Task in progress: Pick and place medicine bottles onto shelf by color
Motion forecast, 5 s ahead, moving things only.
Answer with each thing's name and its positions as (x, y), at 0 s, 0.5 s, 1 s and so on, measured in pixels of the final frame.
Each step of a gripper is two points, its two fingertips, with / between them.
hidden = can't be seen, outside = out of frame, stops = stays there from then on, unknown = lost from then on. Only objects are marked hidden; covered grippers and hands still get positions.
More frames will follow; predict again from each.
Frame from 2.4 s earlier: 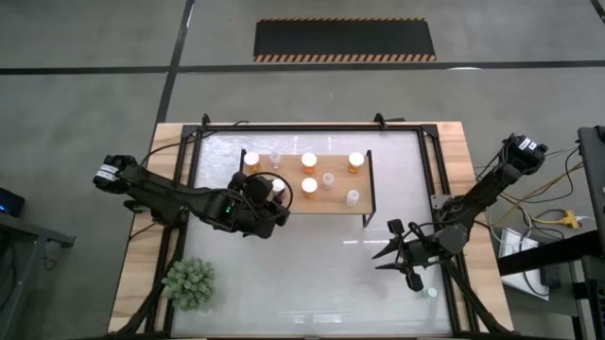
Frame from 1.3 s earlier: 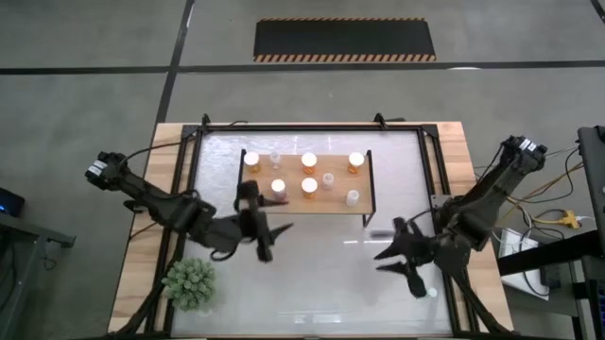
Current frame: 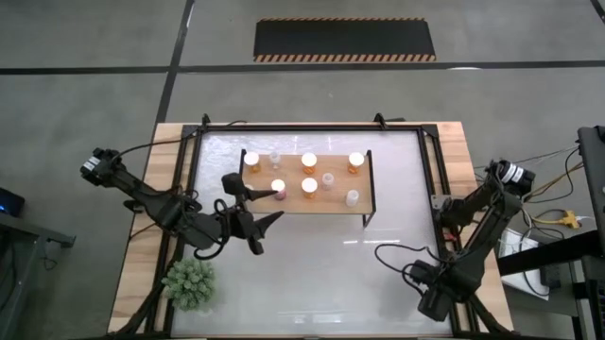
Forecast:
small green medicine bottle: hidden hidden hidden hidden hidden hidden (346, 291) (324, 294) (320, 297) stops
robot's left gripper: (278, 191)/(283, 209) (279, 191)/(284, 209) (279, 191)/(284, 209) (279, 191)/(284, 209) (279, 191)/(284, 209) (298, 228)/(298, 244) (308, 264)/(304, 279) (317, 291)/(311, 303) (322, 291)/(316, 301) stops
robot's right gripper: (437, 299)/(443, 286) (432, 297)/(437, 286) (429, 286)/(439, 278) (421, 283)/(431, 276) (423, 282)/(425, 281) (385, 293)/(387, 290) (342, 294)/(342, 291) (321, 299)/(321, 297) stops

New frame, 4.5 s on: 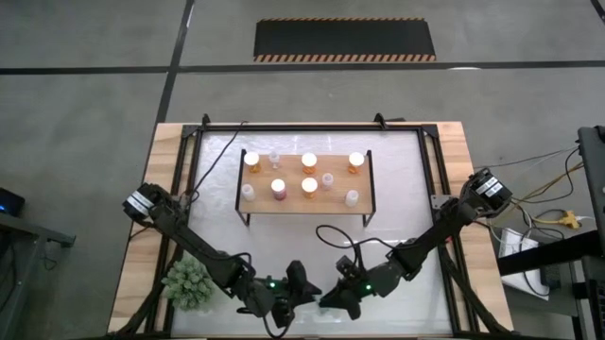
small green medicine bottle: (320, 298) (320, 298) (319, 290) (318, 281) (310, 263) (302, 245) stops
robot's left gripper: (321, 294)/(317, 299) (321, 294)/(318, 299) (321, 292)/(318, 296) (314, 275)/(312, 281) (303, 252)/(304, 259) (293, 239)/(295, 246) (296, 235)/(298, 243) (295, 236)/(297, 243) (297, 241)/(298, 249) stops
robot's right gripper: (318, 303)/(318, 301) (318, 303)/(318, 300) (316, 299)/(317, 294) (327, 283)/(327, 275) (338, 275)/(337, 264) (320, 257)/(322, 237) (313, 251)/(314, 230) (313, 250)/(315, 231) (307, 245)/(310, 227) (300, 249)/(302, 231) (297, 249)/(298, 231)

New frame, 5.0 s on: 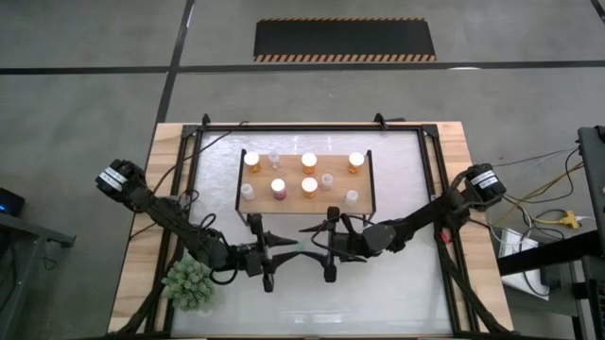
small green medicine bottle: (302, 246) (302, 244) (306, 241) (311, 238) (310, 238) (309, 237) (308, 237) (307, 236) (308, 236) (310, 233) (313, 229)
robot's left gripper: (298, 243)/(299, 252) (298, 242)/(300, 250) (298, 241)/(300, 249) (296, 243)/(297, 251) (301, 254)/(301, 263) (303, 239)/(304, 254) (305, 237)/(307, 254) (306, 238)/(308, 247) (306, 239)/(307, 245) (306, 238)/(308, 247) (306, 229)/(309, 244)
robot's right gripper: (297, 249)/(298, 231) (297, 245)/(298, 236) (298, 243)/(298, 238) (306, 239)/(307, 235) (323, 245)/(321, 245) (313, 237)/(312, 238) (306, 239)/(304, 240) (306, 237)/(304, 238) (306, 236)/(304, 237) (306, 235)/(304, 236) (311, 227)/(309, 228)

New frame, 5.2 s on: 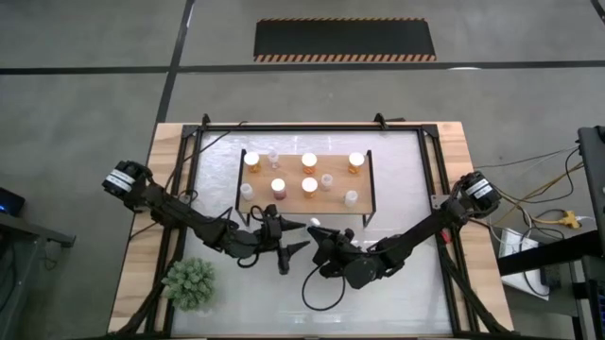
small green medicine bottle: (314, 227) (313, 225) (313, 225) (313, 227) (311, 230) (308, 236) (305, 250) (305, 249) (305, 248) (305, 247) (311, 235)
robot's left gripper: (306, 227)/(310, 242) (306, 226)/(310, 239) (309, 230)/(311, 237) (309, 232)/(311, 236) (309, 230)/(310, 234) (307, 239)/(308, 245) (307, 249)/(307, 254) (308, 247)/(308, 253) stops
robot's right gripper: (311, 226)/(309, 226) (310, 225)/(308, 225) (309, 226)/(308, 226) (310, 226)/(307, 227) (313, 233)/(309, 234) (323, 250)/(324, 239) (314, 258)/(314, 241) (311, 252)/(312, 237) stops

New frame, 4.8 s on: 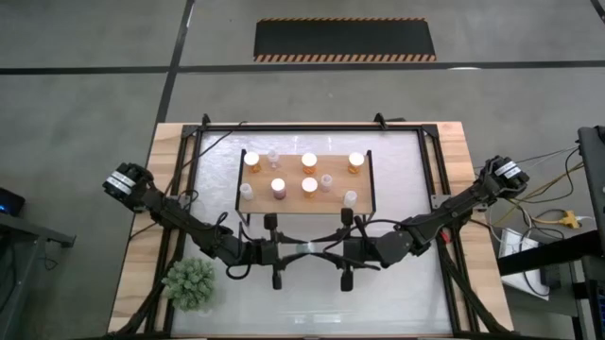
small green medicine bottle: (305, 247) (319, 216) (332, 172) (335, 154) (333, 159) stops
robot's left gripper: (308, 245)/(309, 253) (303, 236)/(304, 252) (288, 224)/(289, 240) (285, 220)/(287, 236) (282, 216)/(284, 233) (281, 216)/(283, 232) (281, 215)/(283, 232) (276, 218)/(277, 235) (248, 213)/(248, 222) (240, 201)/(240, 201) (236, 200)/(236, 200)
robot's right gripper: (310, 249)/(311, 241) (319, 233)/(319, 225) (330, 160)/(333, 153) (334, 151)/(335, 145) (329, 158)/(331, 152) (328, 160)/(330, 155) (328, 162)/(331, 155) (330, 164)/(334, 153) (345, 207)/(345, 200) (356, 215)/(356, 213) (373, 209)/(373, 209)

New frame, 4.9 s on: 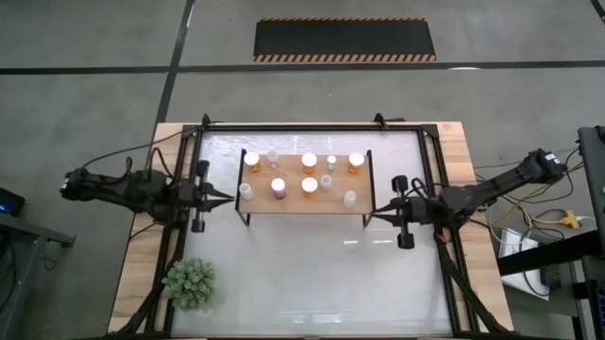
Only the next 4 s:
robot's right gripper: (369, 213)/(369, 213) (386, 206)/(386, 206) (396, 188)/(396, 188) (382, 185)/(382, 185) stops

